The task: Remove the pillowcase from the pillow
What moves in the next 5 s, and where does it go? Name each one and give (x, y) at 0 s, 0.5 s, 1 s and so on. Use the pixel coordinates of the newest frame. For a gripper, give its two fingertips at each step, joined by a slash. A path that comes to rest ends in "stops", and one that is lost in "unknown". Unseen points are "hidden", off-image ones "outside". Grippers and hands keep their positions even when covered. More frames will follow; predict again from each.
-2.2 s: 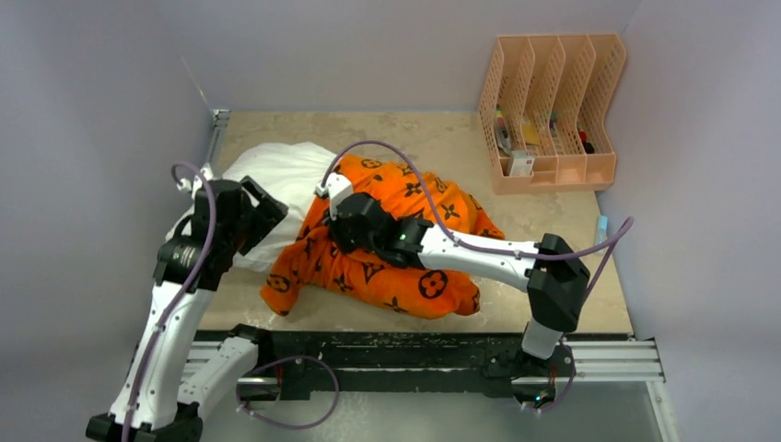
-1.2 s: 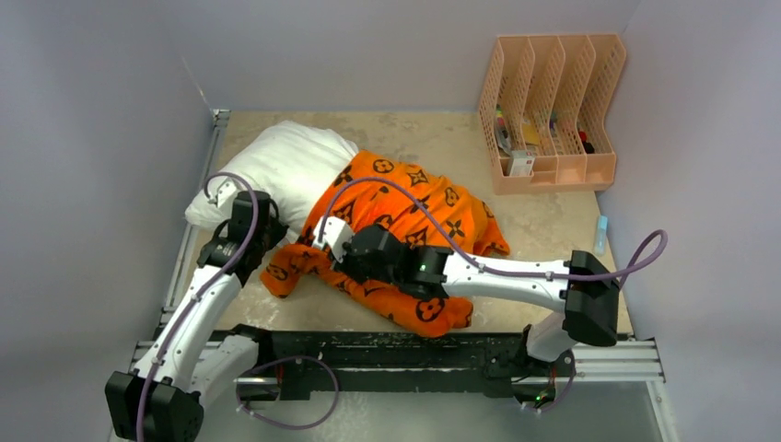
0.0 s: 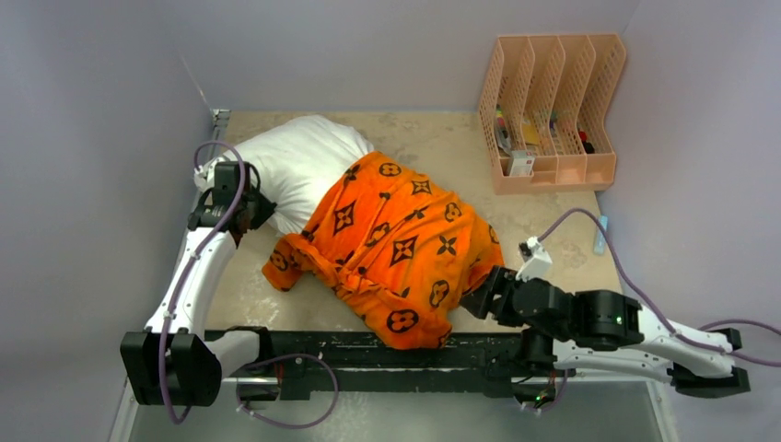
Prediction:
white pillow: (339, 208) (339, 208) (338, 204) (332, 189) (332, 194) (332, 199) (331, 198) (332, 194) (327, 199) stops
orange patterned pillowcase: (393, 245) (393, 245) (386, 235) (382, 202) (382, 214) (382, 226) (376, 227) (379, 211) (377, 226) stops
robot's left gripper: (269, 209)/(270, 208) (269, 209)/(271, 208) (263, 210)/(265, 209) (244, 216)/(245, 215) (245, 218)/(246, 216) (247, 220)/(248, 219) (248, 221)/(249, 219) (247, 222)/(248, 220) (241, 226)/(242, 224) stops
robot's right gripper: (459, 301)/(481, 306) (415, 317)/(436, 330) (445, 270)/(445, 270) (516, 231)/(516, 231) (523, 237)/(524, 238) (449, 251)/(472, 264) (402, 273)/(402, 273) (487, 231)/(487, 231) (465, 236)/(489, 248) (447, 253)/(475, 271) (437, 254)/(464, 266)

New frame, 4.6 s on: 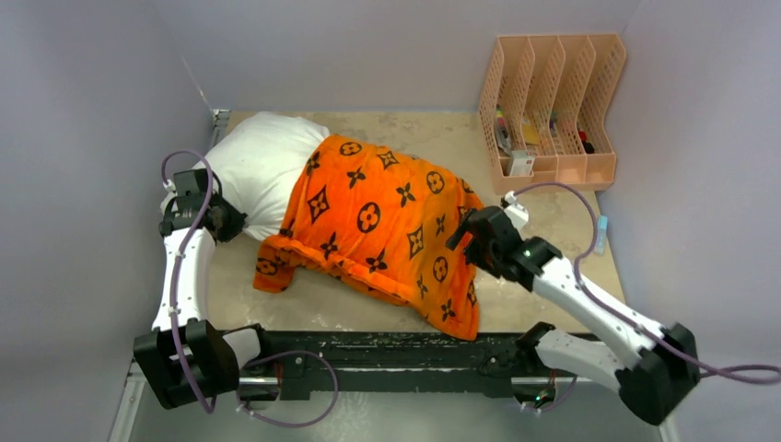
white pillow: (327, 199) (327, 199) (328, 198) (333, 199) (331, 201) (331, 201) (332, 201) (336, 203) (344, 206) (351, 210) (343, 220)
orange patterned pillowcase: (377, 227) (375, 227) (384, 221) (399, 217) (393, 222) (393, 222) (393, 223) (400, 225) (416, 229) (429, 233) (418, 246)
robot's left gripper: (241, 225)/(243, 224) (241, 225)/(243, 224) (242, 226)/(243, 225) (249, 227)/(250, 226) (251, 225)/(252, 223) (252, 225)/(253, 223) (254, 226)/(255, 224) (254, 225)/(255, 224) (275, 233)/(277, 231) stops
robot's right gripper: (449, 243)/(478, 260) (440, 254)/(460, 264) (503, 235)/(503, 235) (544, 217)/(544, 217) (496, 235)/(508, 248) (397, 240)/(415, 233) (327, 268)/(334, 237) (326, 236)/(326, 236) (387, 260)/(387, 260) (413, 267)/(413, 267) (409, 272)/(409, 272)

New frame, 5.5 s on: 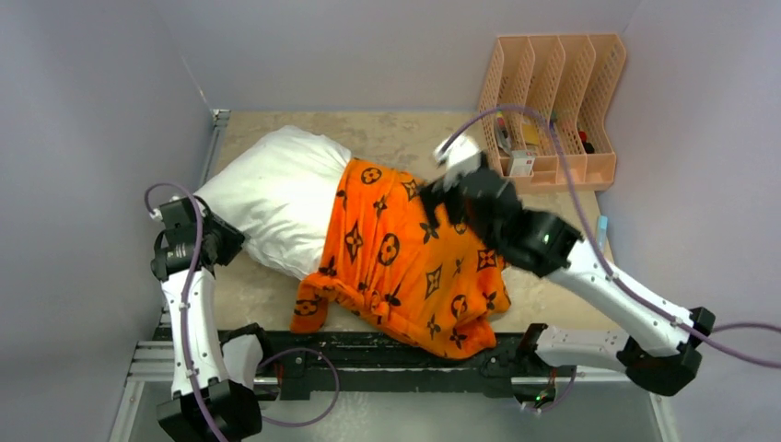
white pillow: (336, 231) (336, 231) (327, 234) (326, 233) (322, 233) (321, 237) stops
robot's left gripper: (240, 244)/(246, 235) (238, 154)/(258, 133) (311, 186)/(328, 182) (306, 191)/(308, 190) (296, 194)/(298, 193) (294, 201)/(295, 201) (301, 205)/(303, 204) (299, 206)/(300, 206) stops
robot's right gripper: (422, 201)/(458, 181) (407, 192)/(439, 194) (419, 215)/(419, 215) (455, 231)/(455, 231) (470, 239)/(489, 249) (448, 211)/(471, 226) (505, 224)/(505, 224) (518, 218)/(526, 227) (435, 216)/(457, 224) (503, 226)/(503, 226) (458, 190)/(482, 200)

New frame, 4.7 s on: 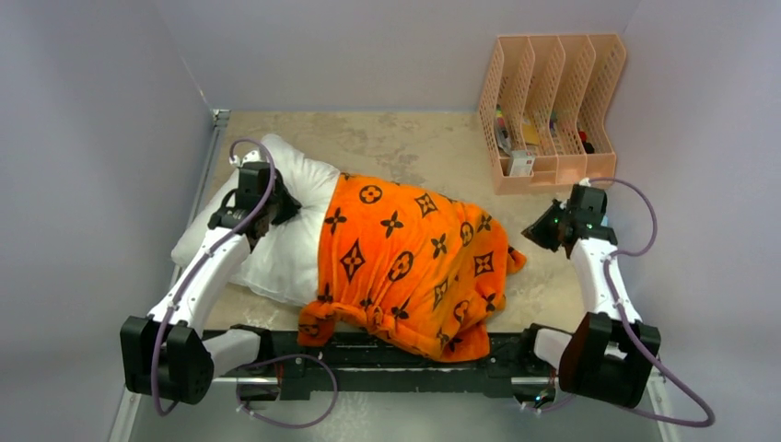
orange patterned pillowcase: (408, 269) (409, 269) (410, 269) (410, 269) (406, 269) (406, 268) (424, 261) (419, 261) stops
robot's right gripper: (522, 230)/(522, 231) (404, 205)/(432, 212) (487, 238)/(487, 238) (470, 195)/(495, 207) (482, 245)/(504, 267) (467, 240)/(467, 240) (557, 212)/(557, 212) (516, 198)/(532, 215) (424, 254)/(442, 243) (388, 318)/(393, 284) (386, 338)/(382, 303)

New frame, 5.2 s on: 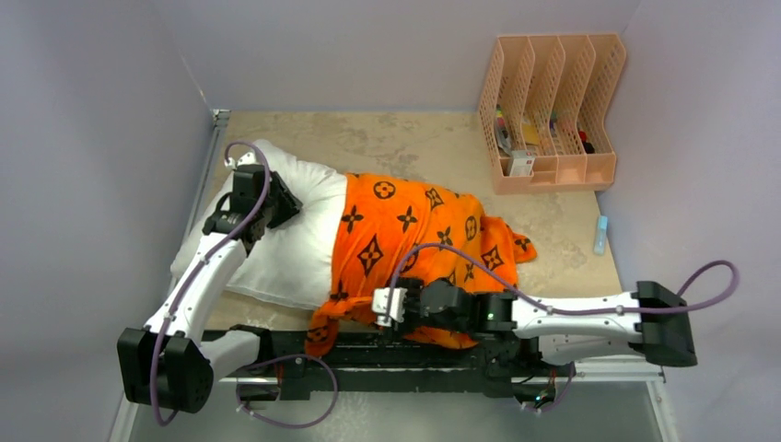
white pillow: (325, 244) (323, 220) (311, 209) (314, 201) (323, 194) (332, 187) (337, 186) (340, 185) (339, 182) (336, 190) (336, 190)
orange patterned pillowcase: (417, 263) (410, 230) (402, 223) (398, 223) (395, 226) (391, 229) (394, 232) (397, 233) (392, 232) (376, 244) (378, 245)
robot's left gripper: (287, 212)/(298, 206) (253, 233)/(277, 212) (265, 271)/(283, 244) (284, 253)/(293, 226) (297, 203)/(298, 201) (303, 191)/(305, 190) (297, 180)/(299, 178) (309, 195)/(310, 193) (300, 168)/(301, 166) (275, 177)/(276, 175) (275, 177)/(276, 176)
robot's right gripper: (382, 313)/(385, 288) (382, 240)/(382, 240) (371, 226)/(371, 226) (360, 230)/(360, 230) (350, 251)/(350, 251) (387, 279)/(387, 279) (398, 268)/(398, 268) (407, 278)/(407, 278) (430, 278)/(430, 278) (397, 285)/(414, 270) (314, 280)/(331, 247)

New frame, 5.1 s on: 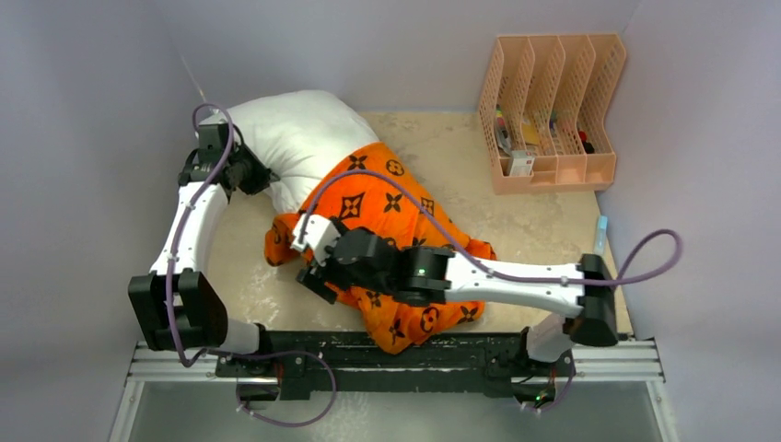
white pillow: (336, 190) (337, 194) (334, 192) (332, 193) (342, 198) (345, 206) (348, 216) (345, 219) (338, 217) (332, 214) (334, 208)
orange patterned pillowcase: (378, 245) (390, 247) (377, 247) (378, 248) (402, 247) (408, 258) (416, 265) (420, 266) (417, 267) stops
robot's left gripper: (275, 177)/(276, 176) (277, 187)/(278, 186) (271, 178)/(272, 177) (269, 187)/(270, 186) (279, 185)/(280, 184) (285, 197)/(287, 196) (289, 197)/(290, 196) (285, 229)/(301, 212) (286, 236)/(301, 216) (297, 260)/(309, 237) (320, 227)/(321, 225)
robot's right gripper: (309, 278)/(325, 246) (357, 285)/(357, 285) (387, 326)/(393, 312) (299, 274)/(319, 244) (359, 260)/(359, 260) (364, 287)/(364, 287) (385, 285)/(385, 285) (382, 286)/(382, 286) (371, 285)/(371, 285) (360, 283)/(360, 283) (349, 295)/(351, 291)

